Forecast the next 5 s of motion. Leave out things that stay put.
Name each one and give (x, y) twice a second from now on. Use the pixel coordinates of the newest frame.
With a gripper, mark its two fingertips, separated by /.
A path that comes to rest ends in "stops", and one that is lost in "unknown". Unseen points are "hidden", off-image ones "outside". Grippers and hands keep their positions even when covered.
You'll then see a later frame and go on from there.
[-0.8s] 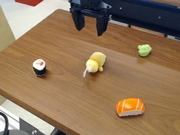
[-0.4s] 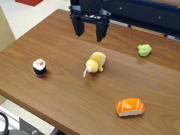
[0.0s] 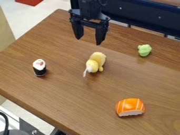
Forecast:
yellow plush duck: (96, 63) (97, 62) (97, 62) (100, 61) (95, 63) (90, 41) (80, 25) (77, 23) (78, 28) (80, 31) (80, 32)
black robot gripper: (78, 39)/(98, 45) (82, 52)/(101, 58) (86, 64)/(104, 70) (92, 67)/(104, 72) (88, 69)/(99, 74) (83, 48)/(95, 51) (74, 33)/(85, 35) (71, 30)/(82, 32) (71, 36)/(84, 37) (71, 40)/(88, 42) (70, 37)/(88, 39)

